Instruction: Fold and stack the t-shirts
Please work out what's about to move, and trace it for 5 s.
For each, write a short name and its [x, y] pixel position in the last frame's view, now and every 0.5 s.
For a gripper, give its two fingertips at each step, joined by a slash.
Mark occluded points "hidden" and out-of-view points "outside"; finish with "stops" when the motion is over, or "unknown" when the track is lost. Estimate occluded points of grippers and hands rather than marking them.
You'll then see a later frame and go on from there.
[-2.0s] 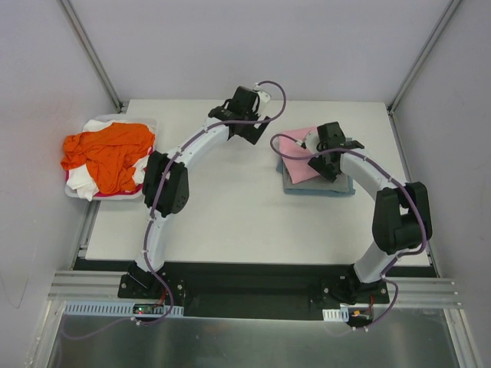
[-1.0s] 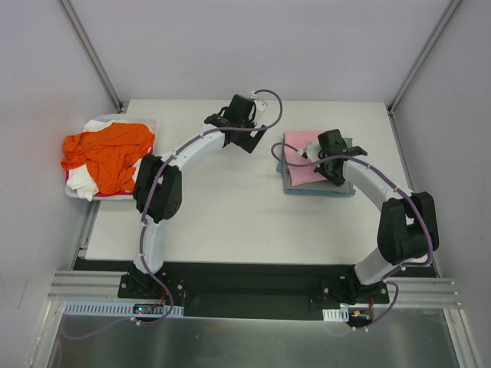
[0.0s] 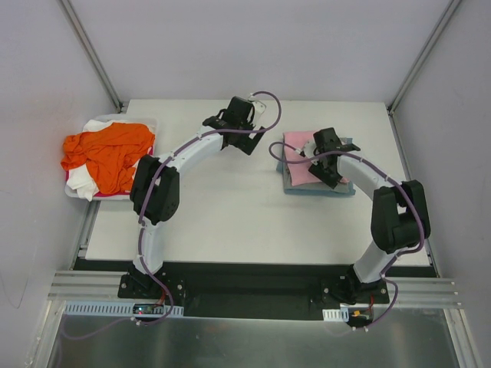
robot's right gripper: [336, 182]/[345, 170] [338, 176]/[348, 165] [335, 179]/[345, 168] [338, 178]/[339, 177] [338, 179]/[339, 178] [334, 182]/[334, 181] [330, 186]/[341, 173] [332, 157]/[345, 143] [332, 158]/[345, 143] [328, 151]/[342, 135] [324, 150]/[337, 135]

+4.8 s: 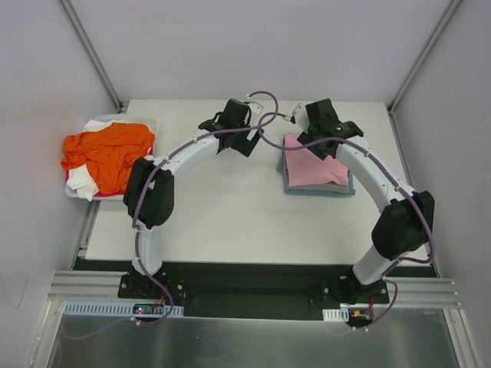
robot's right gripper: [326, 149]/[339, 133] [326, 151]/[338, 137] [322, 148]/[335, 135] [322, 140]/[337, 132] [317, 138]/[332, 136] [319, 143]/[330, 142] [327, 146]/[328, 146] [337, 138]/[337, 138] [342, 143]/[342, 143] [334, 148]/[350, 144] [331, 140]/[349, 135]

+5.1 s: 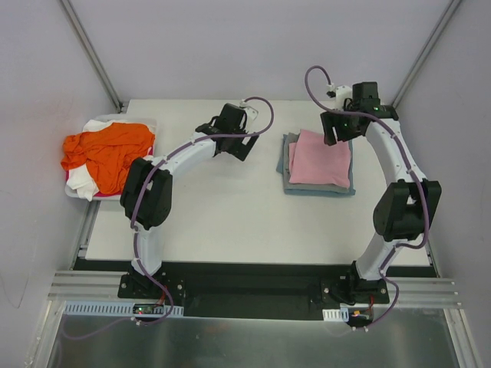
robot's left gripper: [221, 139]/[242, 153] [211, 136]/[233, 149] [208, 135]/[230, 148] [207, 137]/[229, 150] [206, 138]/[229, 150] [205, 139]/[228, 152] [204, 139]/[227, 152] [203, 139]/[226, 152] [203, 138]/[225, 150] [201, 140]/[224, 152] [200, 141]/[223, 153]
robot's right gripper: [326, 142]/[343, 136] [314, 169]/[330, 163] [311, 173]/[326, 167] [309, 159]/[325, 151] [305, 150]/[320, 142] [302, 154]/[317, 146] [301, 157]/[315, 148] [300, 148]/[315, 138] [308, 168]/[326, 156] [307, 170]/[325, 158] [305, 173]/[322, 163]

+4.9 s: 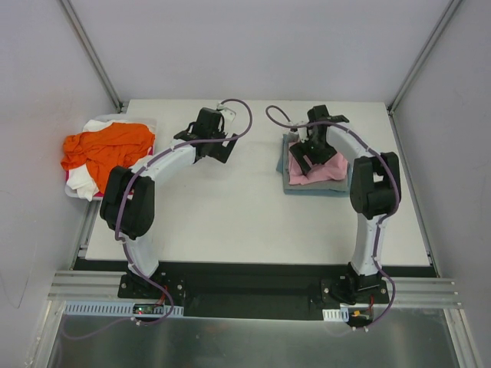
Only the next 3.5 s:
pink t-shirt: [318, 159] [323, 161] [333, 168] [345, 178] [358, 188] [367, 194] stops
folded grey t-shirt: [316, 165] [320, 165] [331, 172] [344, 181] [356, 191] [365, 195] stops
folded blue t-shirt: [317, 167] [321, 168] [332, 175] [344, 184] [356, 193] [365, 199] stops
robot's right gripper: [305, 174]/[322, 163] [309, 176]/[326, 165] [319, 181]/[337, 171] [334, 192]/[353, 182] [347, 202]/[367, 192] [356, 208]/[378, 199] [356, 189]/[381, 178] [325, 155]/[350, 145]

